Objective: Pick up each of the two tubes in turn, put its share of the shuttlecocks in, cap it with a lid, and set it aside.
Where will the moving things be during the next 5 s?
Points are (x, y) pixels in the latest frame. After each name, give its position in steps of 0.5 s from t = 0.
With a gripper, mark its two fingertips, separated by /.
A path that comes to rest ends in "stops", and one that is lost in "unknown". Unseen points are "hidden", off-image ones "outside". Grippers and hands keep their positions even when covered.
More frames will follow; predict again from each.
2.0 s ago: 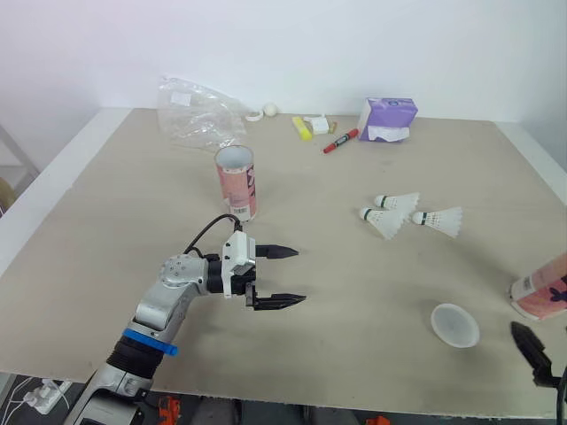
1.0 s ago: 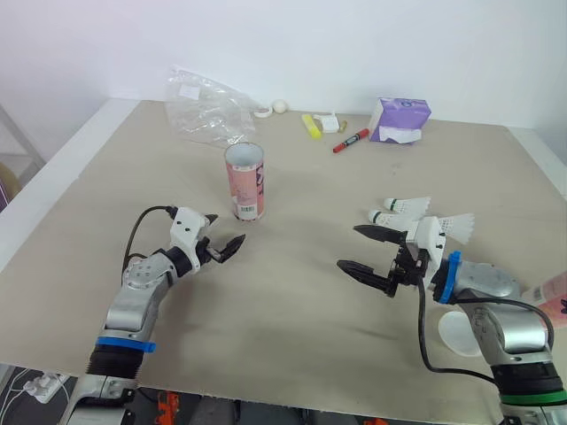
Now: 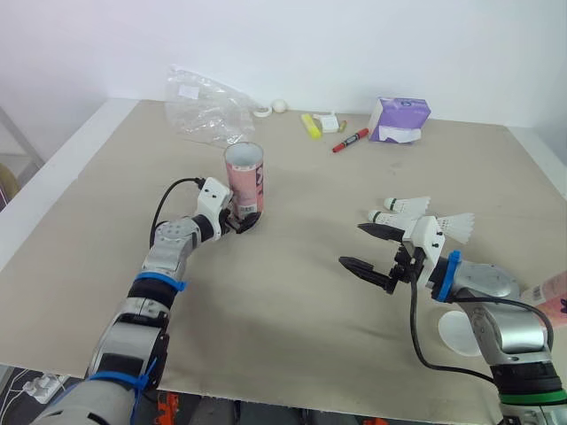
pink shuttlecock tube: (242, 182) (242, 180) (243, 179) (261, 200) (295, 246) (305, 270) (308, 275) (308, 274) (308, 273) (307, 272) (309, 268)
left gripper: (233, 195)/(260, 213) (238, 191)/(265, 207) (237, 191)/(263, 205) (257, 211)/(273, 232) (292, 255)/(289, 283) (289, 274)/(282, 299) (288, 276)/(280, 302) (287, 275)/(279, 301) stops
right gripper: (357, 226)/(338, 259) (358, 228)/(339, 261) (357, 229)/(338, 262) (352, 236)/(336, 273) (346, 253)/(333, 298) (351, 263)/(339, 310) (351, 259)/(338, 305) (364, 245)/(345, 278) (377, 230)/(352, 251) (390, 215)/(359, 224) (381, 217)/(365, 224)

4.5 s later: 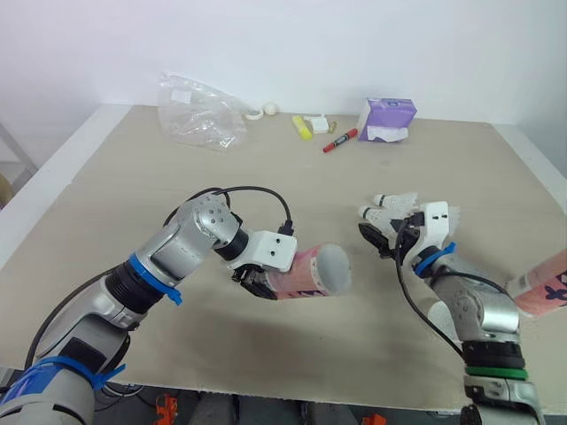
white shuttlecock: (384, 220) (385, 213) (380, 214) (352, 245) (335, 252) (325, 257) stops
white shuttlecock: (443, 222) (443, 222) (443, 222) (443, 222) (443, 222) (443, 222) (443, 222) (444, 222) (448, 222) (450, 209) (448, 150)
right gripper: (390, 215)/(359, 224) (381, 217)/(365, 224) (370, 224)/(366, 230) (349, 257)/(347, 264) (427, 225)/(399, 238) (469, 210)/(429, 224) (459, 216)/(425, 227) (448, 218)/(418, 228) (445, 220)/(428, 227) (442, 212)/(436, 217) (439, 163)/(434, 167)

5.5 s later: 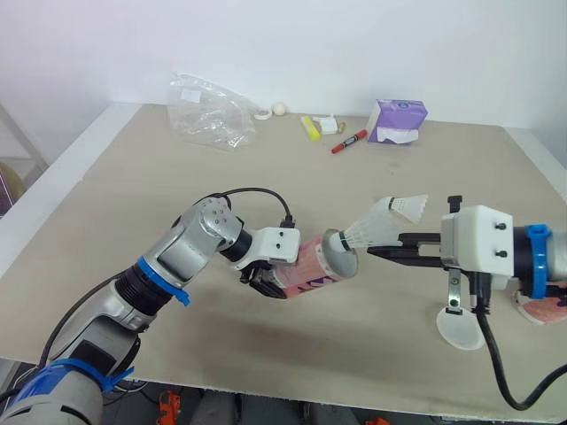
white shuttlecock: (368, 233) (332, 256) (332, 256) (331, 257) (331, 257) (331, 257) (331, 257) (330, 256) hidden hidden hidden
white shuttlecock: (403, 205) (403, 205) (403, 205) (403, 205) (403, 205) (403, 204) (413, 193) (397, 195) (366, 222) (335, 252) (330, 256)
right gripper: (369, 244)/(367, 251) (347, 236)/(348, 289) (381, 223)/(367, 257) (414, 209)/(386, 226) (417, 203)/(384, 212) (402, 202)/(386, 208) (405, 193)/(400, 197) (395, 206)/(391, 212) (384, 199)/(381, 228) (376, 187)/(372, 242) (329, 240)/(329, 254)

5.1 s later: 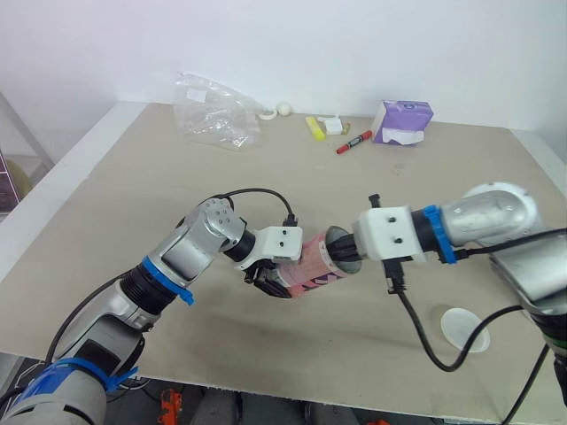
pink shuttlecock tube: (320, 262) (312, 262) (314, 261) (313, 256) (333, 274) (329, 279) (332, 279) (333, 279) (333, 276) (334, 271) (337, 269)
white shuttlecock: (330, 257) hidden hidden (323, 245) (338, 256) (332, 266) (334, 267) (336, 267) (336, 265) (337, 260) (339, 258)
round translucent white lid: (458, 327) (458, 327) (458, 327) (458, 327) (458, 327) (458, 327) (459, 328) (465, 332) (455, 316) (407, 243) (352, 253)
left gripper: (298, 270)/(292, 297) (292, 268)/(288, 296) (292, 268)/(289, 296) (300, 262)/(299, 291) (334, 278)/(335, 316) (334, 280)/(337, 317) (335, 279)/(338, 316) (335, 279)/(338, 316) (335, 276)/(338, 313) (335, 272)/(338, 308) (337, 270)/(339, 306)
right gripper: (320, 251)/(321, 256) (299, 259)/(301, 265) (310, 251)/(312, 255) (381, 224)/(380, 229) (405, 262)/(405, 267) (446, 271)/(441, 292) (458, 287)/(456, 323) (455, 304)/(455, 314) (447, 294)/(446, 300) (398, 215)/(397, 222) (336, 229)/(338, 235)

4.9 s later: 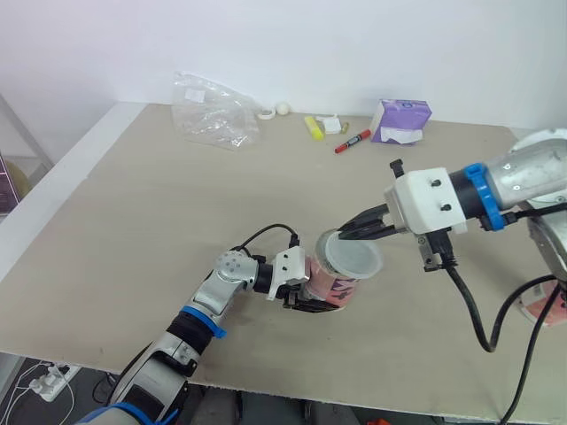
round translucent white lid: (353, 254) (346, 249) (345, 249) (346, 247) (345, 245) (343, 245) (341, 243) (343, 243) (346, 242) (346, 239) (342, 238)
left gripper: (337, 270)/(339, 306) (337, 269)/(339, 306) (337, 269)/(339, 305) (337, 268)/(339, 305) (337, 267)/(339, 303) (335, 265)/(339, 302) (334, 265)/(337, 301) (335, 265)/(338, 302) (336, 265)/(339, 301) (335, 261)/(338, 297) (320, 261)/(320, 301)
right gripper: (338, 230)/(338, 236) (332, 224)/(334, 230) (331, 225)/(333, 231) (336, 219)/(337, 225) (338, 218)/(338, 225) (330, 242)/(331, 248) (330, 238)/(332, 244) (344, 224)/(344, 230) (358, 221)/(358, 227) (377, 260)/(377, 265) (366, 267)/(357, 290)

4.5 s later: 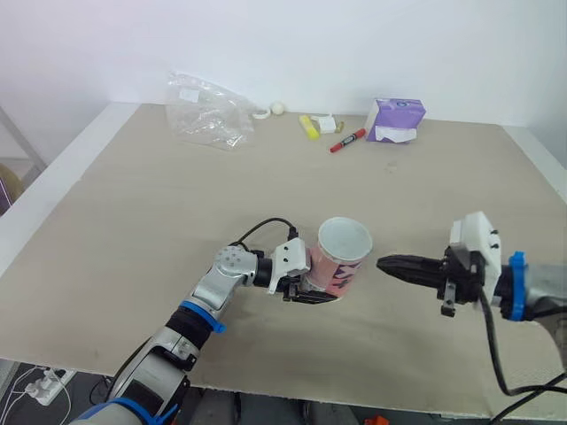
pink shuttlecock tube: (336, 259) (334, 259) (333, 259) (332, 258) (325, 258) (387, 254) (449, 250) (500, 247) stops
round translucent white lid: (346, 239) (342, 238) (339, 237) (338, 237) (329, 236) (401, 231) (474, 225) (533, 221) stops
left gripper: (335, 261)/(338, 297) (320, 261)/(320, 301) (303, 260)/(302, 304) (284, 261)/(286, 305) (282, 258)/(287, 302) (288, 259)/(292, 305) (294, 260)/(297, 308) (298, 261)/(301, 309) (298, 260)/(301, 307) (298, 257)/(302, 303) (300, 256)/(304, 300)
right gripper: (377, 260)/(377, 265) (366, 267)/(357, 290) (352, 270)/(336, 308) (330, 262)/(310, 296) (312, 257)/(294, 289) (376, 252)/(350, 273) (441, 247)/(407, 258) (494, 243)/(453, 246) (498, 246)/(456, 250) (496, 266)/(450, 267) (499, 305)/(451, 295)

